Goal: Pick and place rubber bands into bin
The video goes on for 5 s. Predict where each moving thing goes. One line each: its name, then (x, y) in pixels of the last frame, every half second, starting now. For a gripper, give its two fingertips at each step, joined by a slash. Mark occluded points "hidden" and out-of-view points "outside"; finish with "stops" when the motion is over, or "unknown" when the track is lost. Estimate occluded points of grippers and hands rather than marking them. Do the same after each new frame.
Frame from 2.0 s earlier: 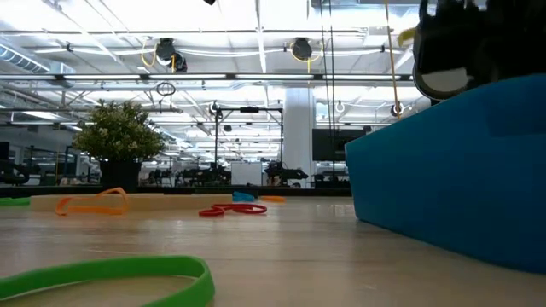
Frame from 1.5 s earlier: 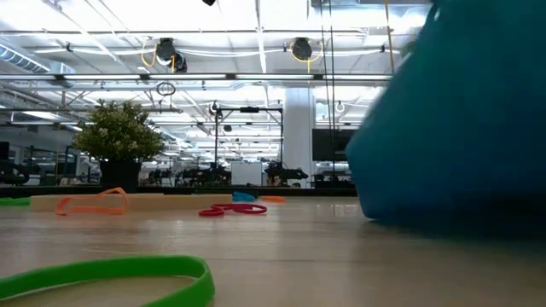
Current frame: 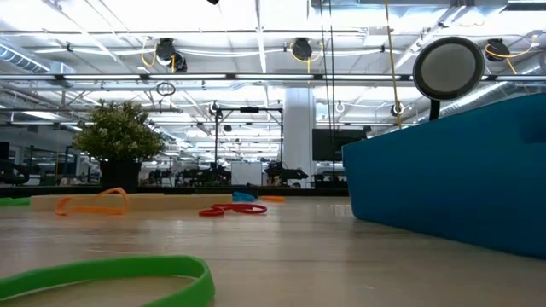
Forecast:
green rubber band: (102, 287) (102, 287) (102, 287) (102, 287) (102, 287) (102, 287) (102, 287) (103, 285) (103, 282) (97, 274) hidden
robot's left gripper: outside outside outside (189, 11)/outside (198, 83)/(153, 56) (208, 158)/(160, 152) (204, 236)/(148, 261) (196, 257)/(141, 289) (177, 273)/(174, 274) (189, 160)/(188, 159) outside
robot's right gripper: outside outside/(326, 6) (331, 17)/(329, 23) (337, 25)/(334, 30) (349, 37)/(344, 44) (347, 34)/(342, 42) (347, 35)/(342, 42) (347, 34)/(342, 41) (347, 34)/(342, 42) (346, 33)/(342, 41) outside/(359, 2)

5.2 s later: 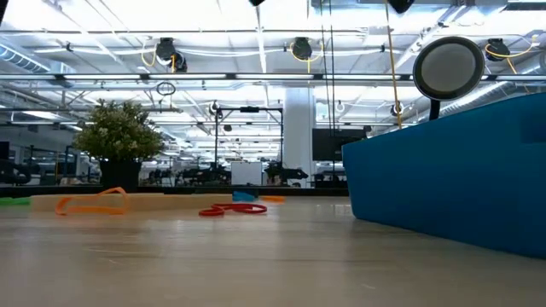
green rubber band: hidden (342, 6) (354, 9) (348, 11) (340, 7) (331, 4) (357, 3) (359, 3) (374, 19) (411, 51) (449, 81)
robot's right gripper: outside outside outside outside outside outside outside outside outside (398, 9)/(398, 10) (476, 132)/(476, 132)

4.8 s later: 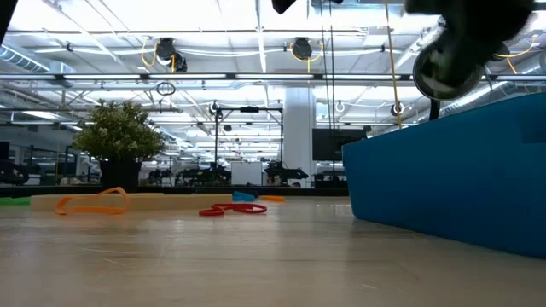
robot's left gripper: outside outside outside outside outside (185, 45)/(184, 41) (197, 45)/(196, 39) (196, 49)/(193, 38) (134, 56)/(119, 41) outside outside
robot's right gripper: (450, 86)/(450, 86) (494, 157)/(494, 157) (496, 136)/(476, 154) outside/(417, 11) outside (332, 10)/(328, 27) (319, 17)/(318, 32) (319, 18)/(318, 32) (321, 21)/(319, 35) (325, 37)/(323, 49) (324, 34)/(322, 47)

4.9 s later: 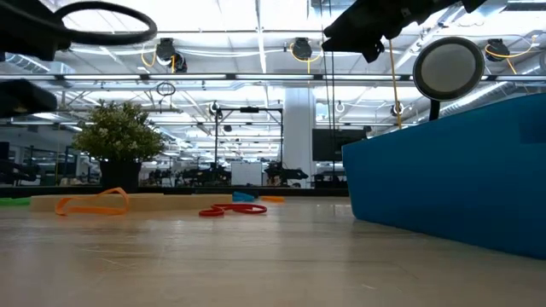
robot's right gripper: (324, 35)/(322, 48) (324, 34)/(322, 47) (324, 34)/(322, 47) (324, 34)/(322, 47) (320, 24)/(318, 38) (327, 7)/(321, 27) outside outside outside outside outside

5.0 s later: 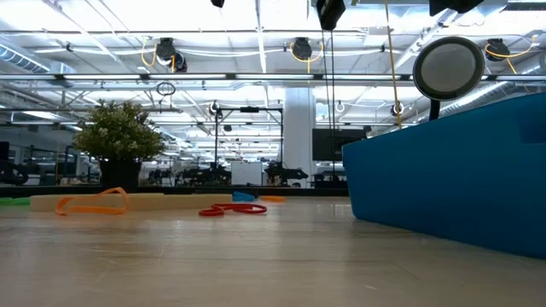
green rubber band: hidden hidden (336, 9) (389, 46) (431, 104) hidden hidden hidden hidden hidden hidden
robot's left gripper: outside outside outside outside outside outside outside outside outside outside (256, 70)/(252, 67)
robot's right gripper: outside outside outside (378, 20)/(378, 21) (430, 105)/(430, 105) (485, 188)/(485, 189) (471, 174)/(470, 180) (431, 91)/(424, 114) outside outside outside

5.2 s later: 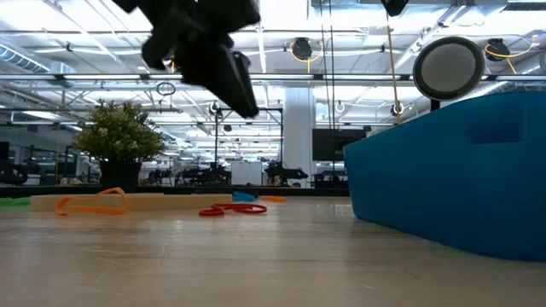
red rubber band: (233, 210) (233, 210) (233, 210) (233, 209) (234, 209) (234, 209) (235, 210) (233, 210) (232, 209) (232, 198) (231, 182)
robot's left gripper: (259, 114)/(252, 114) (257, 183)/(247, 190) (254, 195)/(244, 201) (252, 205)/(242, 212) (245, 211)/(245, 211) (247, 210)/(244, 212) (241, 213)/(236, 216) (232, 216)/(228, 219) (230, 217)/(230, 217) (234, 192)/(234, 192) (256, 107)/(256, 107)

